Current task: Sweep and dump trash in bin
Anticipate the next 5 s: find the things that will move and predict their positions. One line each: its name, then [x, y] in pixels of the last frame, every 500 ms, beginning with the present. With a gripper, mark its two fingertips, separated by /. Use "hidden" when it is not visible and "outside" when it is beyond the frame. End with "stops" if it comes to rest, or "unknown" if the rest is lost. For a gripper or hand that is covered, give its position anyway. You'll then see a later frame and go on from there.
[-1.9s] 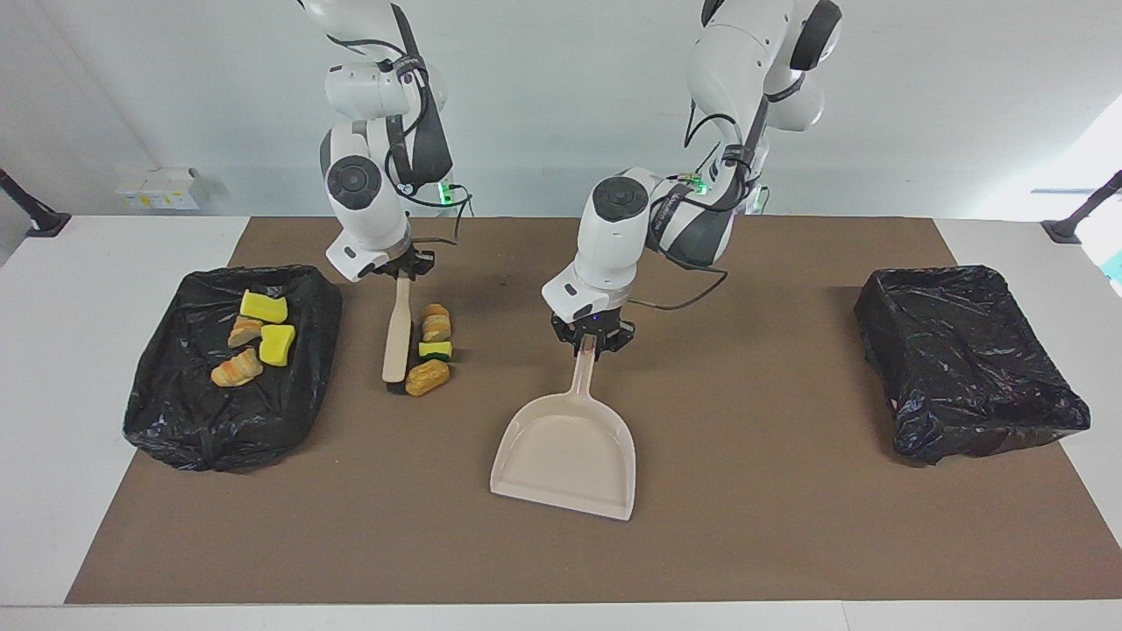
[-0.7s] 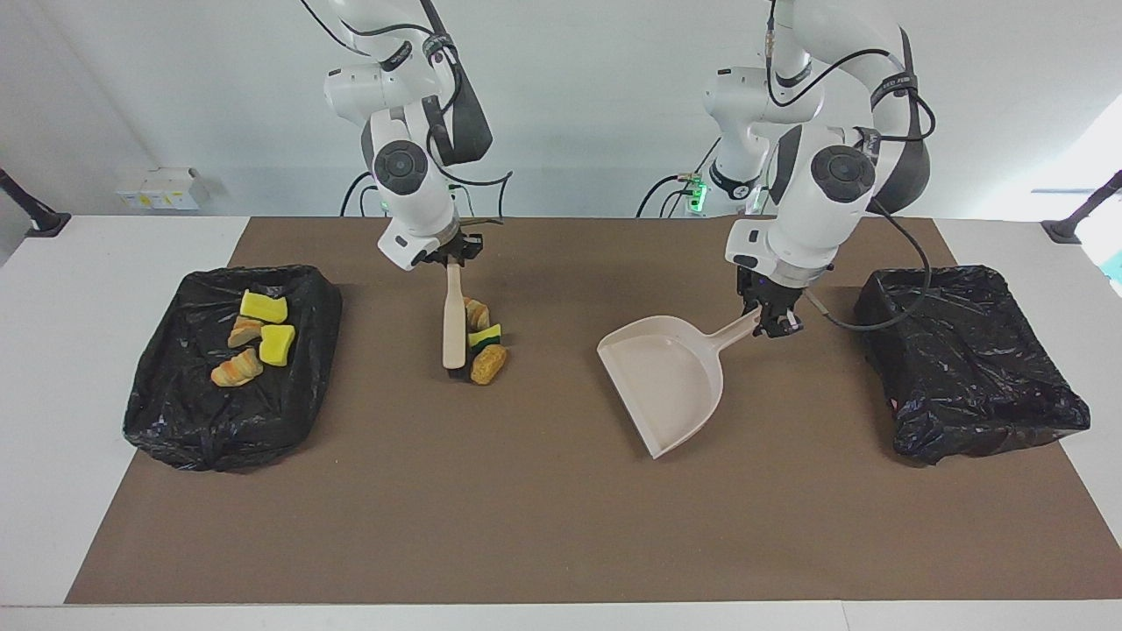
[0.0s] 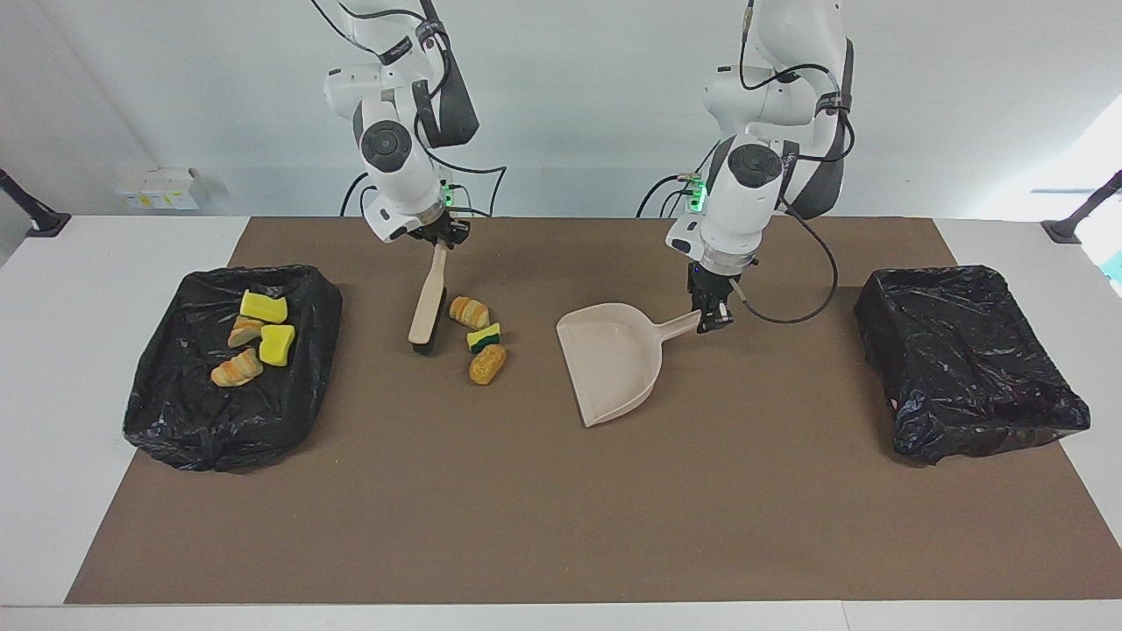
beige dustpan: [614, 359] [600, 344] [600, 344] [600, 344] [600, 344] [606, 347] [627, 354] [655, 355] [698, 345] [774, 320] [858, 295]
beige hand brush: [428, 298] [442, 298] [478, 320] [537, 319] [581, 314] [574, 304] [538, 298] [529, 295] [543, 287] [566, 274] [579, 264]
striped croissant piece: [470, 312] [473, 312] [506, 327] [535, 327] [557, 320] [568, 320] [584, 339] [609, 344] [650, 332] [724, 305] [808, 279]
yellow and green sponge: [484, 337] [484, 337] [515, 342] [576, 344] [618, 348] [628, 355] [647, 359] [679, 359] [722, 349] [797, 324] [880, 301]
golden bread roll: [487, 363] [487, 363] [496, 366] [553, 372] [590, 376] [602, 382] [632, 392] [669, 395] [715, 384] [794, 362] [882, 341]
robot's left gripper: [694, 317]/[701, 331] [684, 314]/[689, 327] [684, 314]/[689, 327] [684, 313]/[690, 327] [685, 313]/[690, 326] [688, 311]/[695, 324] [709, 307]/[718, 320] [745, 296]/[756, 309] [795, 286]/[808, 299] [896, 244]/[909, 259] [985, 225]/[999, 239]
robot's right gripper: [440, 242]/[452, 243] [460, 249]/[472, 250] [487, 267]/[500, 268] [524, 279]/[537, 278] [579, 262]/[592, 259] [559, 247]/[572, 244] [525, 247]/[538, 245] [529, 239]/[542, 238] [568, 225]/[579, 224] [571, 226]/[582, 226] [560, 226]/[594, 225]

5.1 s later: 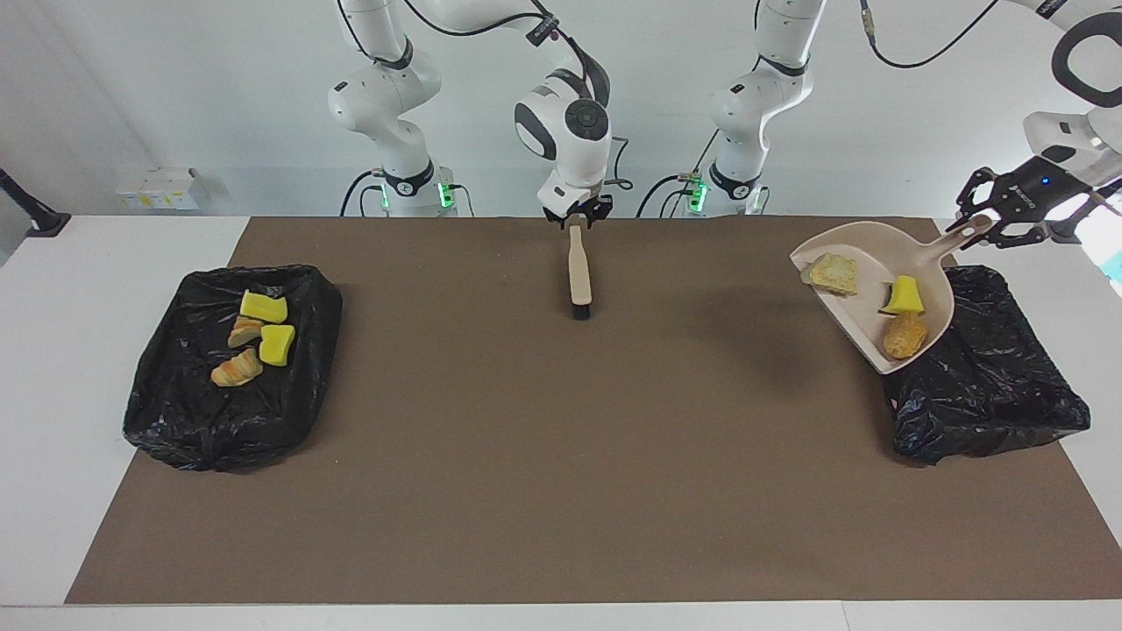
beige dustpan: [880, 289] [1005, 275] [1049, 292] [1040, 307] [1044, 304] [1053, 308] [1042, 312] [982, 319] [893, 328] [775, 353] [659, 393]
striped croissant piece: [831, 273] [953, 272] [998, 294] [938, 325] [922, 315] stops
yellow and green sponge: [903, 296] [1030, 275] [1089, 291] [1059, 309] [1030, 313] [1001, 337] [986, 352] [989, 356] [997, 359] stops
golden bread roll: [905, 337] [1040, 316] [1103, 331] [1046, 350] [986, 348] [943, 350] [922, 351] stops
robot's left gripper: [1003, 220]/[1017, 234] [1071, 197]/[1088, 209] outside outside outside outside outside [1077, 232]/[1095, 247] [914, 251]/[933, 264] [776, 273]/[794, 283] [687, 305]/[705, 312]
robot's right gripper: [558, 225]/[598, 223] [530, 222]/[575, 219] [484, 223]/[535, 216] [393, 232]/[452, 226] [307, 227]/[373, 231] [242, 229]/[306, 238] [236, 225]/[298, 233] stops

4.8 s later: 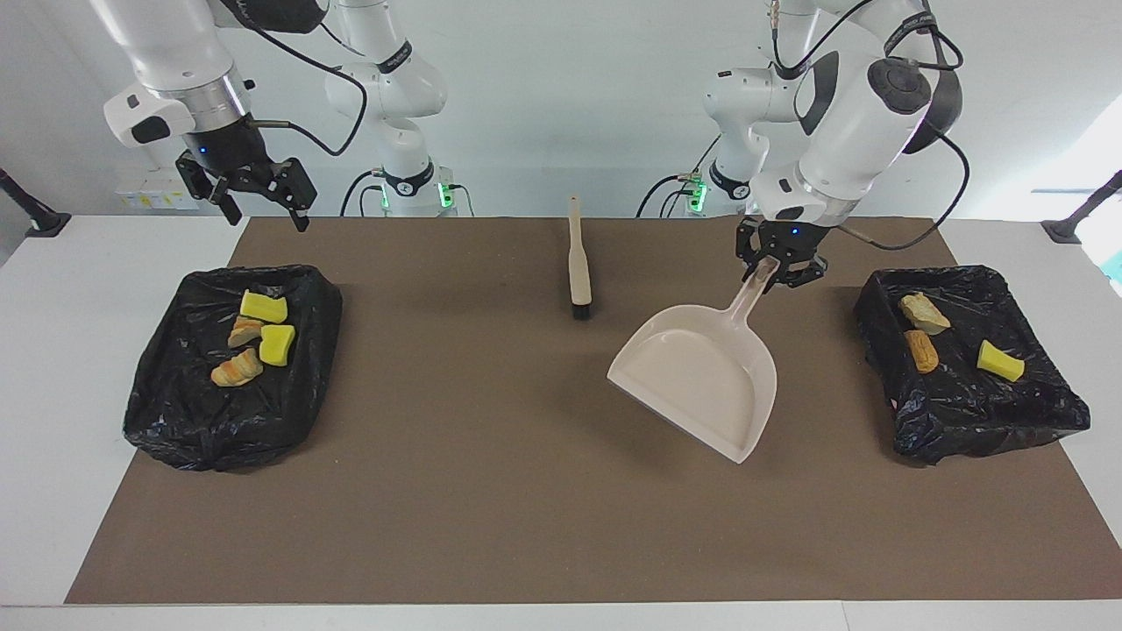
beige dustpan: [699, 373] [618, 413] [609, 410] [599, 406] stops
robot's left gripper: [745, 281]/[763, 291] [632, 320]/[650, 325] [606, 320]/[624, 322] [593, 317]/[610, 319] [585, 330]/[601, 331] [588, 334]/[608, 334] [603, 330]/[652, 328] [691, 317]/[744, 310] [772, 283]/[829, 284] [826, 251]/[884, 249] [838, 243]/[897, 239]

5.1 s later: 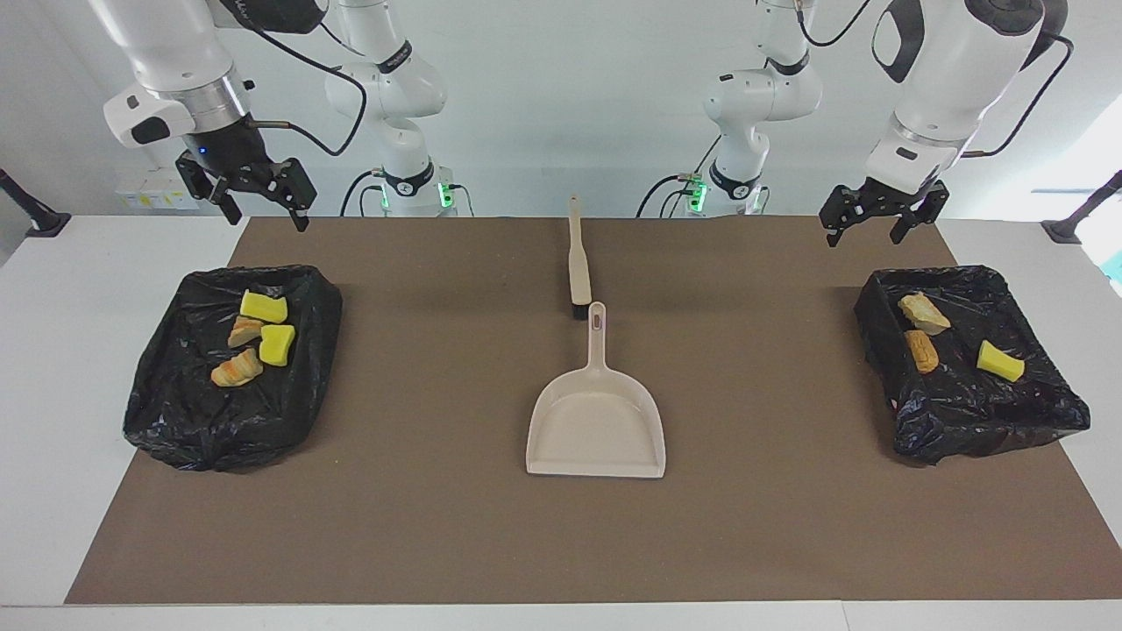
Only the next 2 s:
robot's left gripper: [836, 241]/[895, 238] [885, 197]/[948, 198] [886, 183]/[951, 188] [880, 182]/[944, 188] [877, 188]/[942, 195]

